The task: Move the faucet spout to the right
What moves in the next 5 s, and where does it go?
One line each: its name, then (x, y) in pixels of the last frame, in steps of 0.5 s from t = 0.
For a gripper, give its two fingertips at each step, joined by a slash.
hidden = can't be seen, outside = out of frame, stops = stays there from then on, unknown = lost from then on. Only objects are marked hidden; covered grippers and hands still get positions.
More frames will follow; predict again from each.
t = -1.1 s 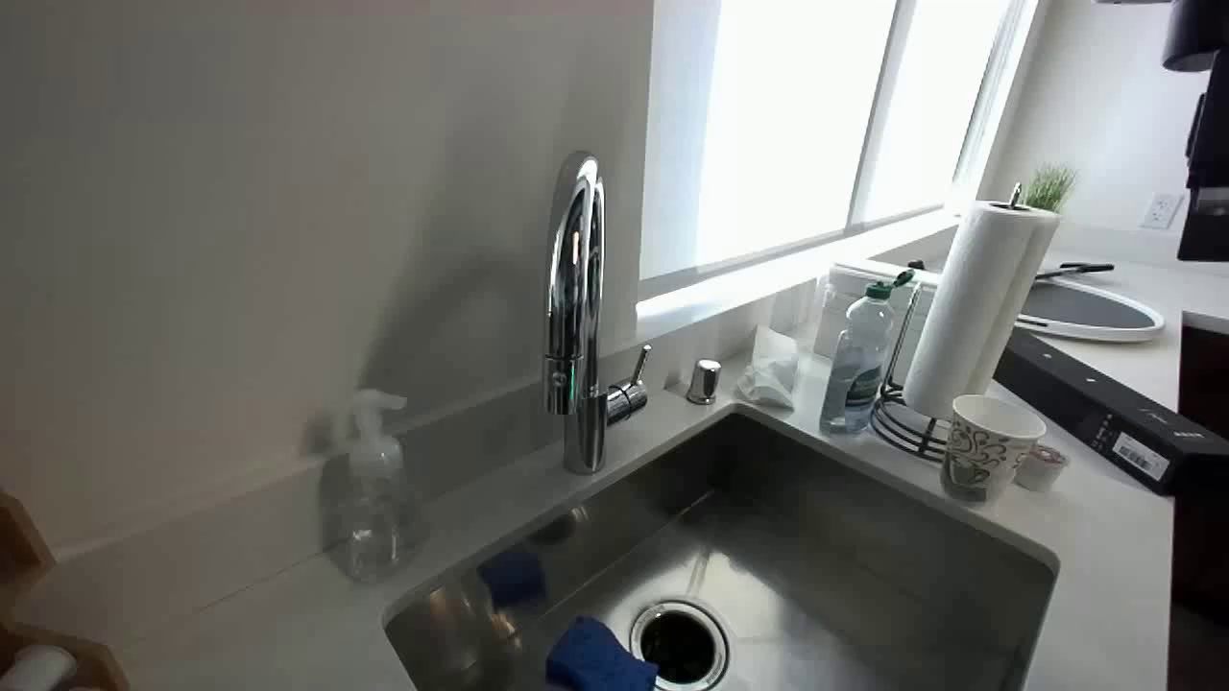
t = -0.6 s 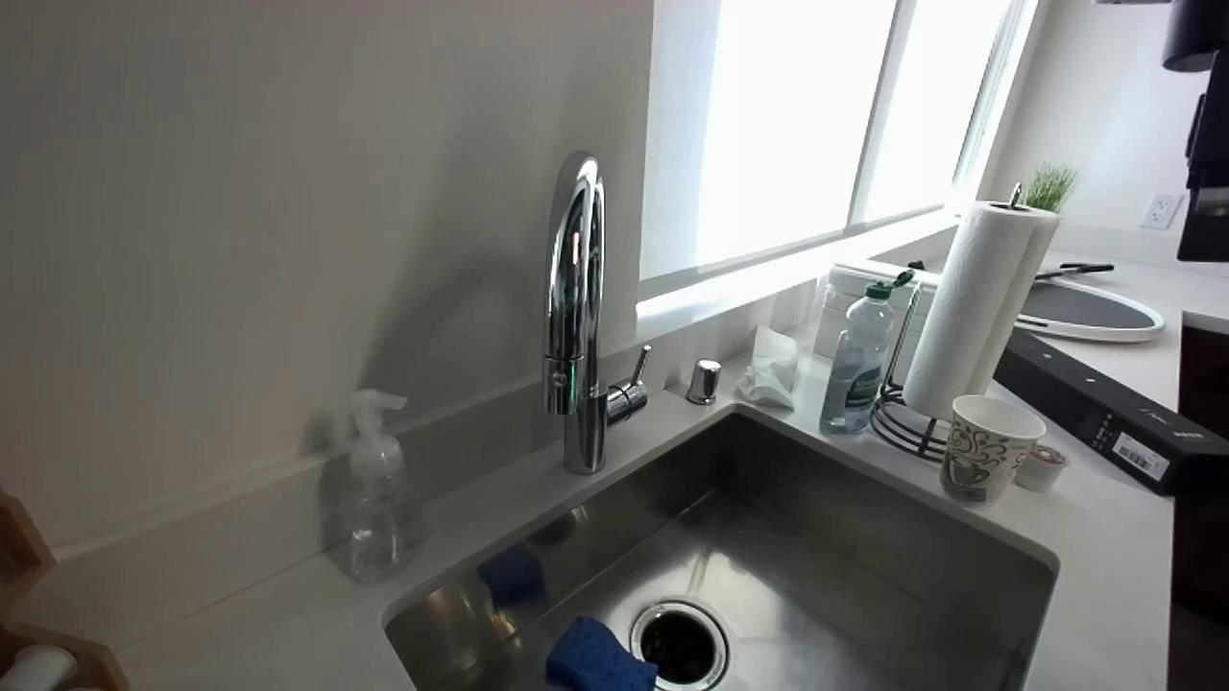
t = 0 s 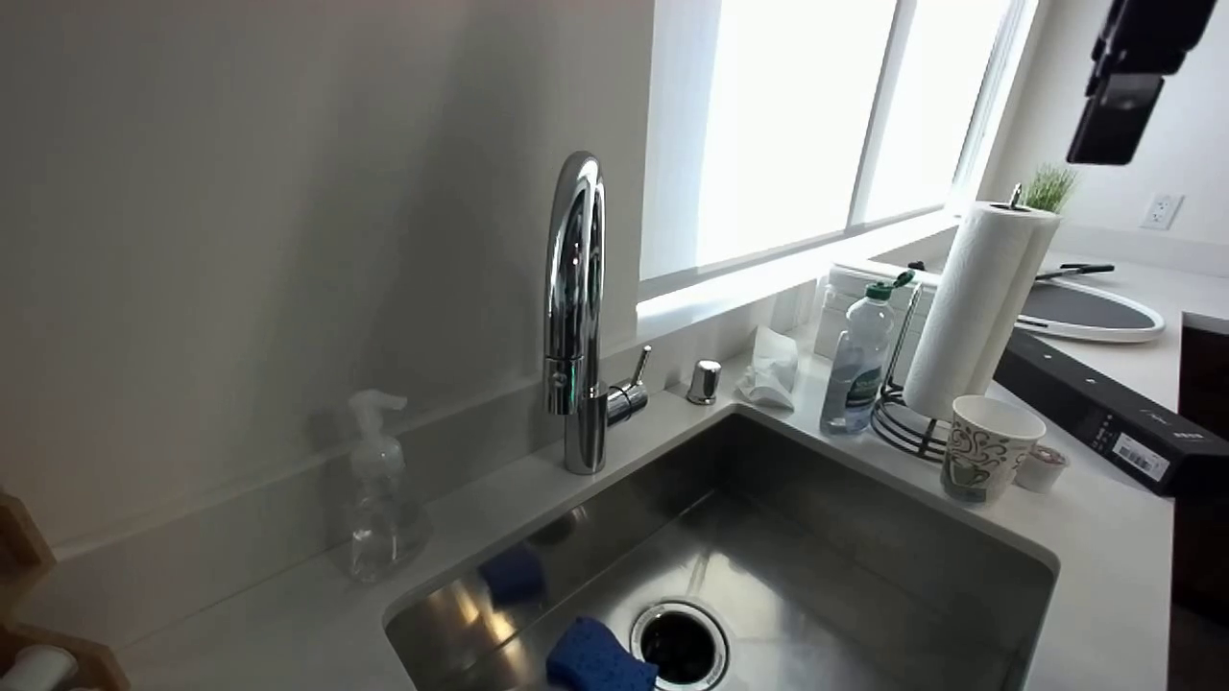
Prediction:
chrome faucet spout: (574, 273) (574, 273) (574, 273) (574, 273) (574, 273) (574, 273) (574, 273) (574, 273) (579, 272) (597, 272) (615, 271)
gripper: (1089, 166)/(1101, 169) (858, 96)/(864, 102) (702, 97)/(702, 97) (683, 101)/(683, 101) (559, 135)/(559, 136) (536, 195)/(536, 195) (544, 199)/(544, 200) (546, 209)/(546, 210) (547, 213)/(547, 213) (537, 212)/(537, 212) (556, 222)/(556, 222)

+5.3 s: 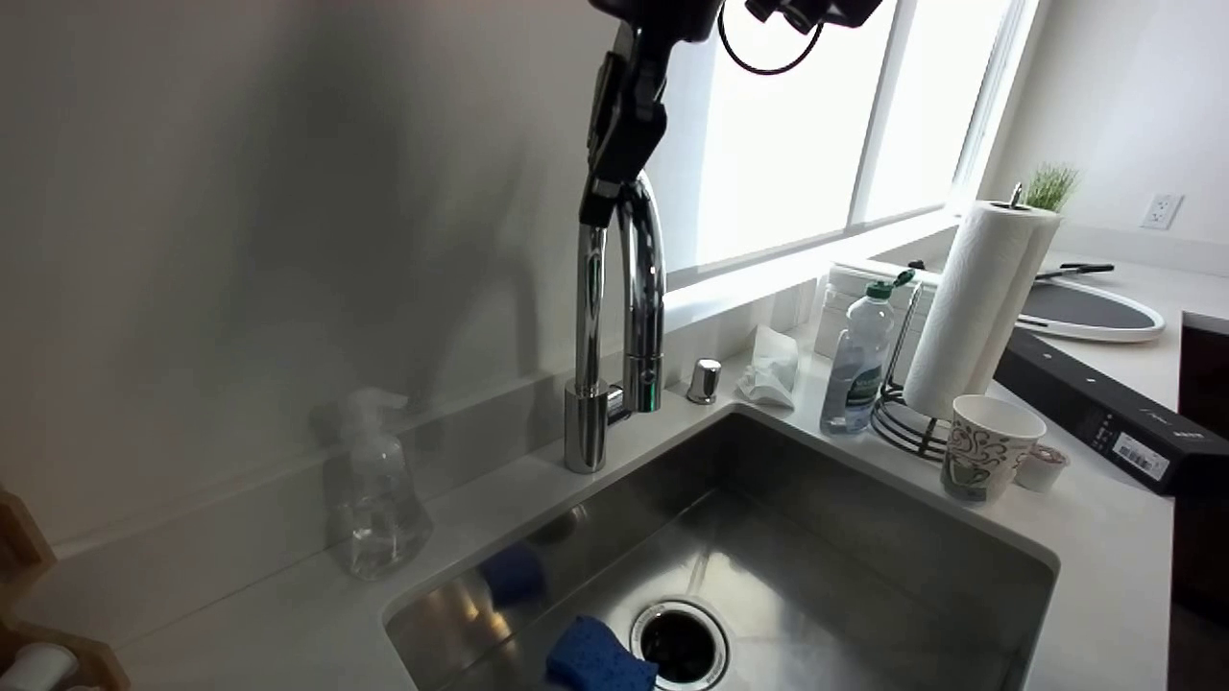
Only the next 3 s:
chrome faucet spout: (624, 271) (666, 258) (684, 246) stops
gripper: (590, 222)/(590, 223) (657, 208)/(657, 208) (705, 200)/(706, 201) (721, 202)/(721, 203) (737, 198)/(736, 198) (901, 121)/(915, 125) outside

